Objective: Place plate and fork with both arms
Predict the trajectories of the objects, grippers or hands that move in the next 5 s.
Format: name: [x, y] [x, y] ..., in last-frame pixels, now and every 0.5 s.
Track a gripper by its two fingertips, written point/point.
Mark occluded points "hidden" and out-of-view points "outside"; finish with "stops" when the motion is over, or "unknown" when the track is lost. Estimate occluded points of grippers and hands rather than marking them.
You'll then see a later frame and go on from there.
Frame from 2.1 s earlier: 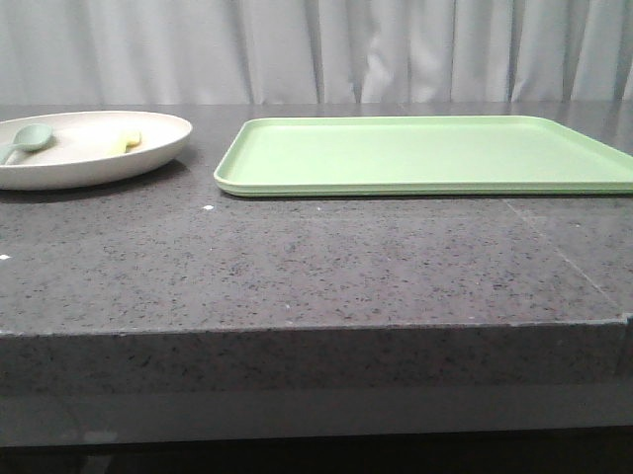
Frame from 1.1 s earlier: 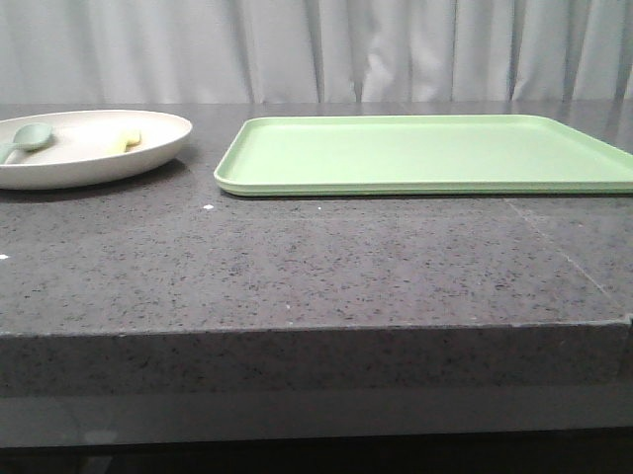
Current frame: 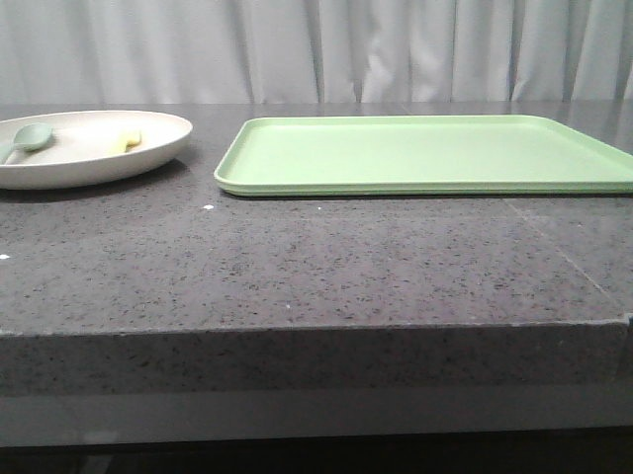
cream round plate: [77, 149] [77, 149] [77, 149] [77, 149] [77, 149] [77, 149] [77, 149] [77, 149] [78, 149] [89, 136] [153, 101]
yellow plastic fork: [123, 142] [123, 142] [123, 142] [123, 142] [123, 142] [123, 142] [123, 142] [123, 142] [124, 142] [137, 133] [202, 104]
pale green spoon: [22, 142] [22, 142] [22, 142] [22, 142] [22, 142] [22, 142] [22, 142] [22, 142] [23, 142] [34, 127] [100, 88]
robot's left gripper: outside outside outside outside outside outside outside outside outside outside [22, 91]/[26, 89]

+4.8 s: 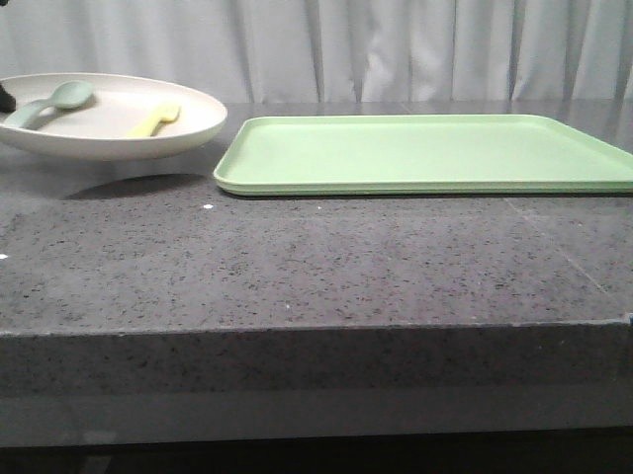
cream round plate: [104, 117] [234, 75] [311, 67] [363, 76] [385, 112] [390, 132] [390, 138] stops
yellow plastic fork: [153, 120] [281, 77] [353, 69] [401, 77] [418, 115] [422, 135] [423, 140] stops
pale green spoon: [49, 104] [183, 63] [252, 54] [301, 65] [322, 100] [327, 119] [327, 127] stops
robot's left gripper: outside [125, 74]/[128, 72] [210, 69]/[212, 67] [252, 75]/[255, 73] [297, 130]/[300, 128] [289, 134]/[292, 132] [284, 141]/[297, 133] [261, 79]/[297, 63] outside outside outside

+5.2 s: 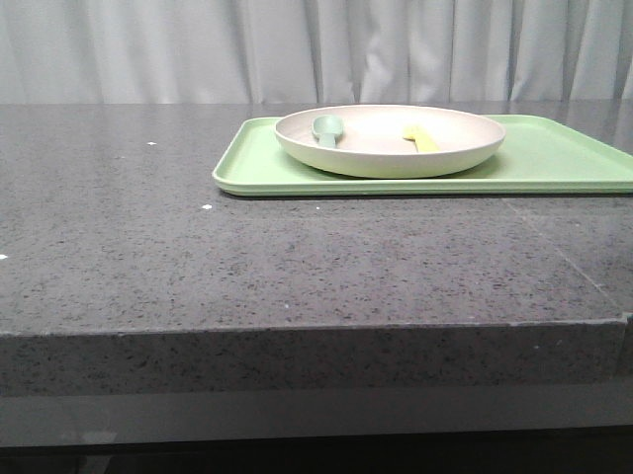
yellow plastic fork: [423, 141] [423, 141] [423, 141] [423, 141] [423, 141] [422, 141] [419, 139] [421, 138] [460, 38] [556, 39] [566, 123]
robot's right gripper: outside [514, 42]/[600, 50] [446, 75]/[521, 73] [434, 103]/[488, 102] [431, 130]/[470, 130] [429, 142]/[455, 142] [432, 142]/[450, 142] [432, 140]/[449, 140] [448, 45]/[466, 47] [572, 13]/[592, 13] [581, 123]/[601, 124]

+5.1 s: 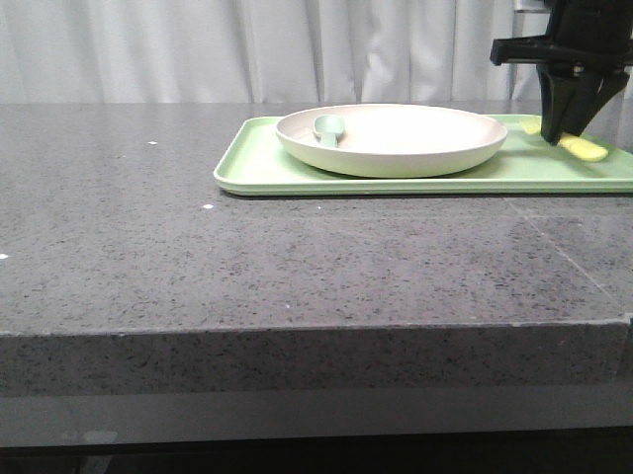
yellow plastic fork: [565, 140] [561, 153] stops
robot's right gripper: [577, 135]/[596, 136] [563, 151]/[601, 152] [564, 44]/[611, 45] outside outside outside outside stops

